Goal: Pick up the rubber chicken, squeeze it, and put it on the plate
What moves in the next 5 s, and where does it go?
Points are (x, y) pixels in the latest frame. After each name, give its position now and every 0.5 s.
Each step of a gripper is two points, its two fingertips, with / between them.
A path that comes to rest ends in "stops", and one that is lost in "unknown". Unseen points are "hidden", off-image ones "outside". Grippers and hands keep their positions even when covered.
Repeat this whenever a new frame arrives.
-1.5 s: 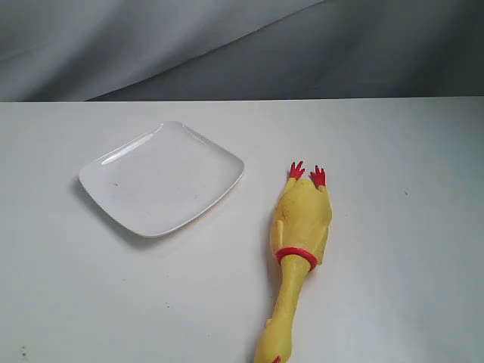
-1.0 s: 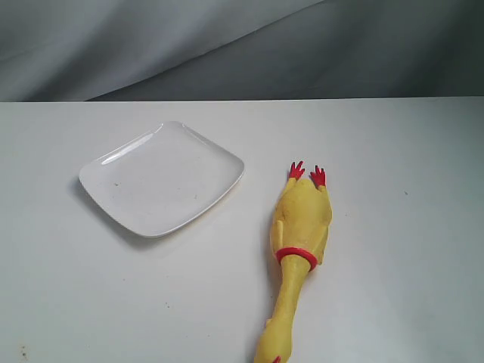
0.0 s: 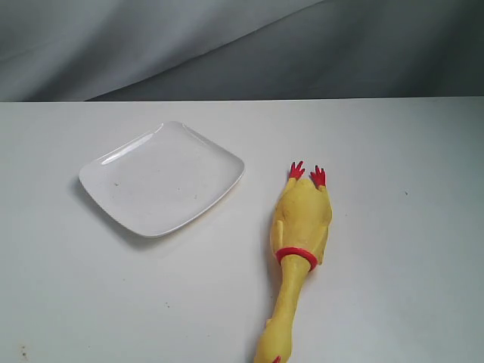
yellow rubber chicken: (296, 253) (296, 253) (296, 253) (296, 253) (296, 253) (287, 253) (320, 217) (292, 145) (241, 107) (237, 88) (232, 96)
robot's left gripper: outside outside outside outside outside outside outside outside outside outside (136, 133)/(131, 96)
robot's right gripper: outside outside (409, 137)/(409, 137) (304, 241)/(349, 228) (271, 296)/(314, 286) (276, 293)/(299, 289) (333, 263)/(340, 259) (343, 155)/(348, 148) (295, 134)/(300, 128) (286, 120)/(291, 115) (281, 119)/(286, 114)

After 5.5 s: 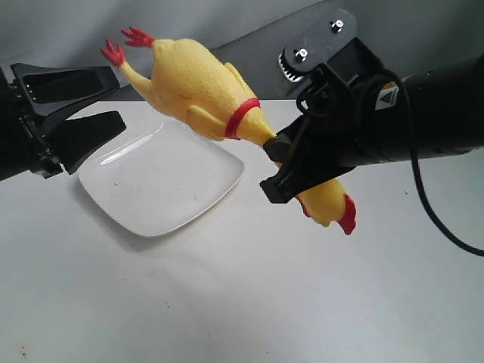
yellow rubber chicken: (227, 118) (207, 112) (188, 129) (178, 133) (180, 134) (181, 135) (181, 135) (178, 132) stops
robot's left gripper: (140, 124)/(133, 82) (172, 155)/(168, 95) (183, 147)/(181, 88) (181, 135)/(182, 107) (181, 138)/(184, 114) (181, 137)/(186, 119) (180, 152)/(192, 118) (185, 136)/(187, 120) (184, 143)/(190, 116) (185, 142)/(190, 123) (187, 141)/(189, 127)
robot's right gripper: (270, 149)/(275, 144) (245, 152)/(250, 148) (230, 168)/(234, 164) (224, 175)/(228, 171) stops

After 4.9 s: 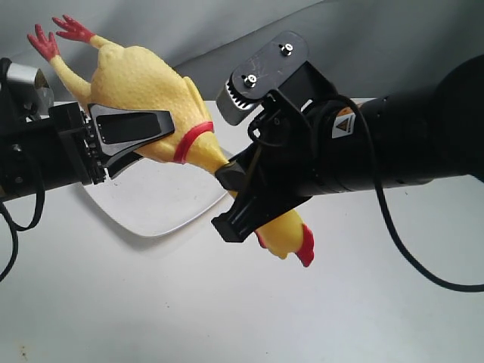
yellow rubber chicken: (178, 132) (178, 132) (178, 132) (180, 136) (248, 44) (188, 132) (184, 152) (181, 171) (180, 175) stops
robot's left gripper: (186, 141)/(189, 127) (186, 154)/(194, 120) (187, 142)/(190, 129) (187, 157)/(196, 126) (169, 210)/(181, 216) outside outside outside outside outside outside
robot's right gripper: (223, 177)/(228, 172) (223, 177)/(228, 172) (223, 177)/(228, 172) (224, 178)/(228, 173) (275, 94)/(280, 91) (223, 145)/(226, 142) (208, 183)/(213, 177) (257, 78)/(258, 77) outside outside outside

